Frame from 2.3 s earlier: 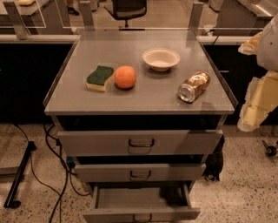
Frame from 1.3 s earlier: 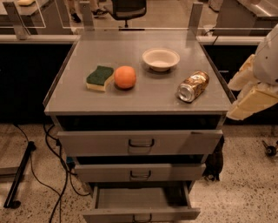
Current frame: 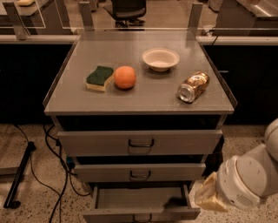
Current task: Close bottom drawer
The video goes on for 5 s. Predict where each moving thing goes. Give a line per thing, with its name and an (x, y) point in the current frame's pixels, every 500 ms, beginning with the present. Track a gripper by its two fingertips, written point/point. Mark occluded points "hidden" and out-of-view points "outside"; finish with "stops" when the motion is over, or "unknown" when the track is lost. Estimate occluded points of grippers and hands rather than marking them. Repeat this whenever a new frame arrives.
robot gripper with yellow fingers: (197, 203)/(196, 197) (197, 207)/(196, 201) (202, 217)/(201, 211) (205, 216)/(204, 209) (205, 219)/(204, 214) (204, 221)/(203, 219) (203, 221)/(202, 220) (199, 221)/(199, 221) (194, 221)/(194, 221) (192, 221)/(193, 221) (186, 221)/(188, 221)

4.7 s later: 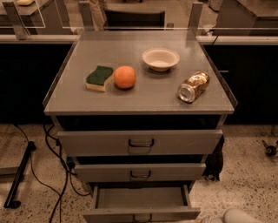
gray drawer with black handle: (142, 204) (142, 204) (142, 204) (142, 204) (142, 204) (142, 204) (142, 204) (141, 201) (141, 199) (141, 197) (141, 194)
robot gripper with yellow fingers: (191, 221)/(192, 221) (184, 221)/(186, 221) (178, 221)/(181, 221) (173, 221)/(176, 219) (170, 221)/(173, 218) (168, 221)/(171, 217) (167, 220)/(170, 216) (164, 215)/(167, 211) (163, 211)/(165, 207) (161, 208)/(164, 204) (157, 202)/(159, 198)

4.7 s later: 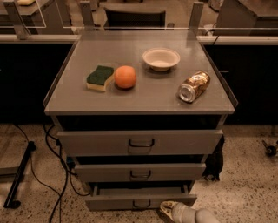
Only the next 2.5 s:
robot gripper with yellow fingers: (160, 206)/(163, 203) (155, 200)/(158, 196) (155, 200)/(157, 196) (156, 205)/(158, 200) (157, 213)/(159, 208) (158, 220)/(160, 216)

